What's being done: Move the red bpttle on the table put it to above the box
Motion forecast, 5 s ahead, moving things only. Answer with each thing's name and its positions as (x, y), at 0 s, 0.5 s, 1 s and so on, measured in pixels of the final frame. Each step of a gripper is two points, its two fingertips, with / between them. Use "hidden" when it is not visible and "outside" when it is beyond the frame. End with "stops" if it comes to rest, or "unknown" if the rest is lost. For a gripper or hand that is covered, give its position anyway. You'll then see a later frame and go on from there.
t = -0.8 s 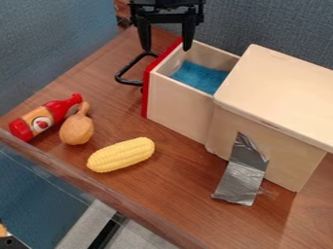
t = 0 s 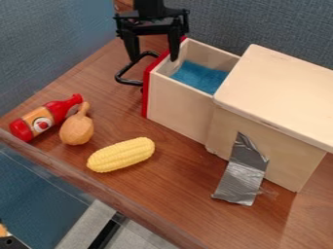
red ketchup bottle: (43, 118) (43, 118) (43, 118) (43, 118) (43, 118) (43, 118) (43, 118) (39, 115) (40, 108) (65, 87) (112, 65)
black robot gripper: (135, 61)/(173, 61) (97, 44)/(133, 38) (66, 67)/(99, 68) (50, 76)/(82, 81) (35, 85)/(65, 95) (20, 95)/(48, 108) (12, 111)/(38, 126) (7, 124)/(32, 138) (10, 129)/(34, 140) (37, 111)/(65, 119) (90, 92)/(123, 95)

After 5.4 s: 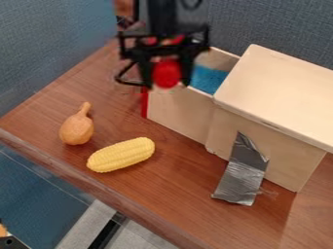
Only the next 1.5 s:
red ketchup bottle: (166, 59) (186, 38) (196, 45) (206, 52)
black robot gripper: (148, 89)/(186, 86) (183, 69)/(215, 60) (189, 74)/(221, 68) (195, 79)/(228, 75)

